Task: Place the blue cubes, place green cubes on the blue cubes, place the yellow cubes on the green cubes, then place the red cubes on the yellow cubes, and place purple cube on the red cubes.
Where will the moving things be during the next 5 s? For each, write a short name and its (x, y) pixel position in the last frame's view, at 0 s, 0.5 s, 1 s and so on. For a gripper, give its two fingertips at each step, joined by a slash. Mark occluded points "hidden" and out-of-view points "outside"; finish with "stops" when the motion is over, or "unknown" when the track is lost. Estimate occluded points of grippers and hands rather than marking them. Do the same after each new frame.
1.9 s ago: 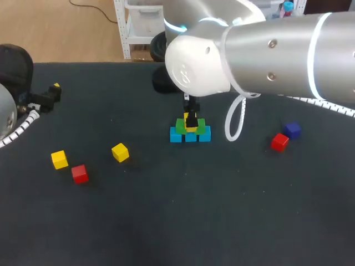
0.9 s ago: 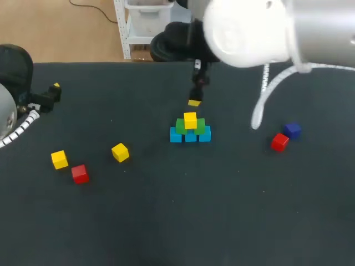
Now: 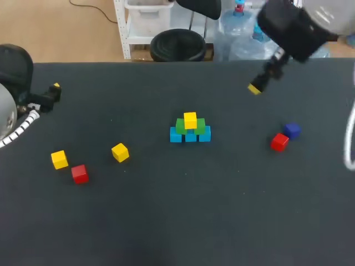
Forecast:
robot's left gripper: (8, 77)/(51, 88) (8, 77)/(51, 88) (8, 77)/(51, 88) (8, 77)/(51, 88) (8, 77)/(51, 88) (17, 56)/(59, 78) outside/(35, 20) (20, 10)/(45, 49) (15, 16)/(45, 51) outside/(33, 36) outside
robot's right gripper: (255, 90)/(275, 66) (283, 124)/(308, 101) (287, 138)/(316, 115) stops

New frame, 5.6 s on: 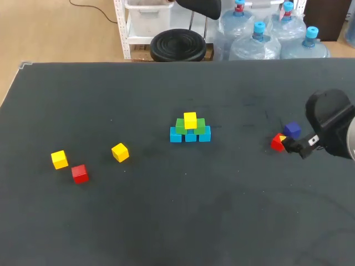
robot's left gripper: outside outside/(33, 23) outside/(33, 28) (109, 11)/(84, 51) (131, 73)/(109, 99) (128, 100)/(115, 124) (117, 115)/(105, 141) (129, 127)/(118, 154) (129, 130)/(116, 156) (129, 136)/(110, 161) (133, 140)/(109, 161)

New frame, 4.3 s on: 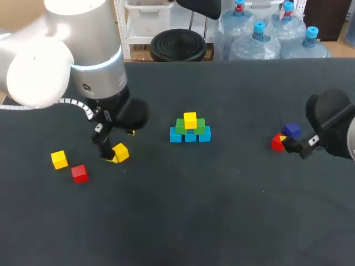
yellow cube: (120, 152) (120, 152) (120, 152) (120, 152) (120, 153) (121, 146) (127, 130) (137, 121) (149, 117) (158, 116) (165, 113)
robot's left gripper: (131, 134)/(115, 160) (129, 135)/(106, 157) (134, 143)/(109, 164) (127, 147)/(108, 163) (125, 148)/(115, 156) (123, 147)/(116, 154) (128, 124)/(123, 131) (140, 112)/(136, 119) (152, 111)/(147, 117) (160, 112)/(156, 119) (167, 109)/(165, 115)

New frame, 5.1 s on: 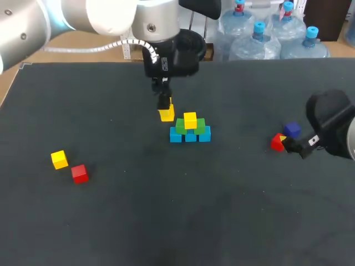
yellow cube: (167, 112) (170, 115) (174, 117) (175, 118) (176, 119) stops
robot's left gripper: (168, 108)/(166, 115) (170, 111)/(169, 117) (174, 113)/(172, 120) (175, 114)/(174, 120) (176, 115)/(175, 122) (177, 116)/(176, 122) (178, 116)/(177, 122) (178, 116)/(177, 123) (178, 116)/(177, 123) (179, 112)/(176, 130) (179, 111)/(176, 130)

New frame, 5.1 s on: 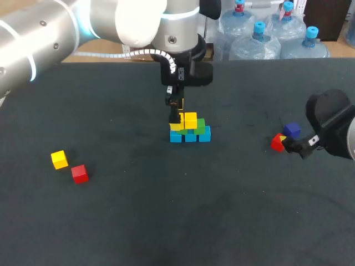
robot's left gripper: (180, 109)/(176, 128) (170, 94)/(167, 115) (126, 89)/(128, 110) (89, 108)/(96, 131) (65, 113)/(70, 141) (58, 130)/(65, 161) (66, 146)/(75, 176) (60, 141)/(68, 169) (58, 143)/(67, 168) (51, 144)/(63, 168) (54, 151)/(66, 173)

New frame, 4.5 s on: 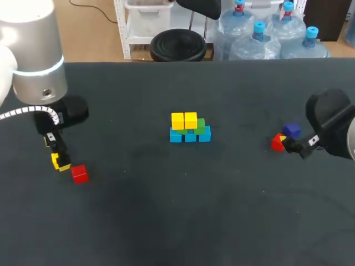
yellow cube: (59, 160) (60, 160) (61, 161) (78, 152) (97, 134) (122, 114) (148, 97) (169, 91) (189, 89) (202, 83) (203, 79)
robot's left gripper: (51, 144)/(63, 168) (54, 151)/(66, 173) (54, 155)/(62, 169) (73, 148)/(76, 156) (92, 130)/(94, 138) (116, 106)/(117, 116) (150, 91)/(148, 101) (168, 85)/(165, 96) (186, 84)/(182, 95) (203, 73)/(199, 85) (201, 72)/(197, 83)
robot's right gripper: (286, 139)/(316, 116) (286, 139)/(316, 116) (286, 139)/(316, 116) (286, 139)/(316, 116) (286, 139)/(316, 116) (286, 139)/(316, 116) (286, 139)/(316, 116) (286, 139)/(316, 116) (286, 139)/(316, 116) (287, 137)/(318, 113) (274, 124)/(302, 97)

